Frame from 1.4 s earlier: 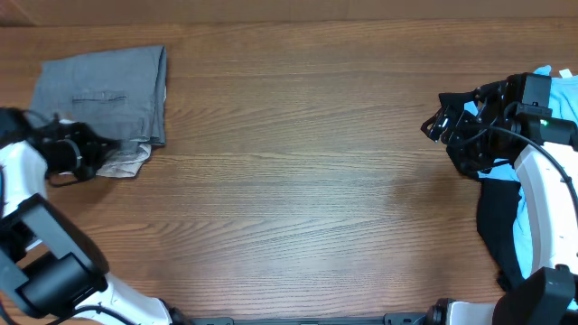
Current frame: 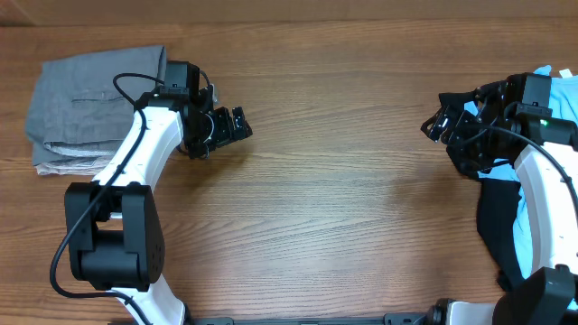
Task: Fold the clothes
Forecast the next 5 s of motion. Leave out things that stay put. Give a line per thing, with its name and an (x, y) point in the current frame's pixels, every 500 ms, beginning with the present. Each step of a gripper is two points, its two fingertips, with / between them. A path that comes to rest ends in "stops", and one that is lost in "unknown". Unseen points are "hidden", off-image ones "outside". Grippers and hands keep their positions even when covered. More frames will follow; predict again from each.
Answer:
robot's left gripper: (215, 147)/(250, 132) (213, 147)/(248, 132) (212, 147)/(248, 132) (212, 146)/(247, 132) (212, 147)/(248, 132) (212, 147)/(247, 132) (212, 147)/(248, 132) (212, 147)/(247, 132) (212, 147)/(247, 132) (205, 129)/(243, 116) (140, 124)/(198, 127)
robot's right gripper: (421, 129)/(456, 150) (421, 128)/(456, 150) (411, 145)/(460, 135) (446, 225)/(501, 202) (413, 191)/(461, 172) (399, 187)/(443, 173) (391, 192)/(434, 181) stops

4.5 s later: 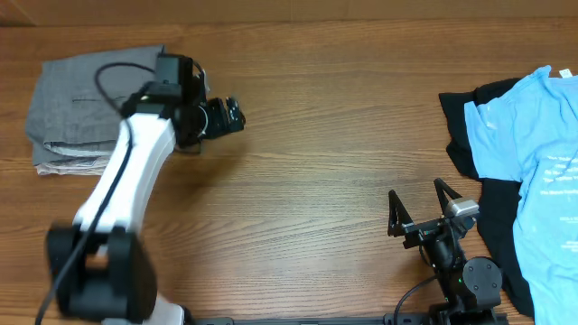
robot's left gripper: (205, 129)/(243, 116) (140, 124)/(198, 127) (130, 228)/(187, 235) (163, 187)/(209, 191) (166, 188)/(209, 187) (167, 192)/(212, 192) stops

